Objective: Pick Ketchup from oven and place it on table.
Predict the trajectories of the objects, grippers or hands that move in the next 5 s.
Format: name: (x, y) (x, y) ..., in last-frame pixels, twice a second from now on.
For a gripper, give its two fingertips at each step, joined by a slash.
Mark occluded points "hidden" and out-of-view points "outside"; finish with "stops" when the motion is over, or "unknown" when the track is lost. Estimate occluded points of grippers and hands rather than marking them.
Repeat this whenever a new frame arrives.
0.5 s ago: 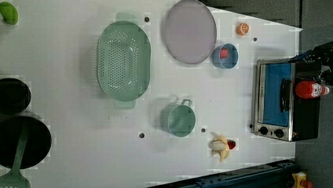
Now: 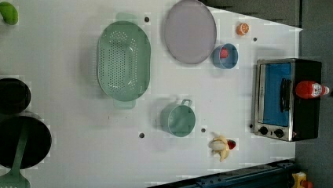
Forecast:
red ketchup bottle: (311, 90) (311, 90) (311, 90) (311, 90) (311, 90) (312, 91) (317, 89) (328, 89) (325, 78) (285, 80) (245, 93)
robot gripper: outside outside outside (327, 78)/(326, 101) (317, 77)/(318, 101) (309, 80)/(312, 99) (314, 80)/(316, 97) outside (316, 62)/(331, 78) (273, 72)/(293, 88) (233, 88)/(252, 102)

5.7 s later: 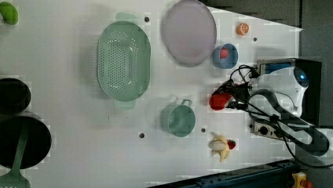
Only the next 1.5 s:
red ketchup bottle: (223, 99) (219, 94) (220, 91) (220, 94)
robot gripper: (212, 94)/(227, 107) (212, 87)/(226, 102) (259, 54)/(272, 76) (302, 54)/(312, 79)

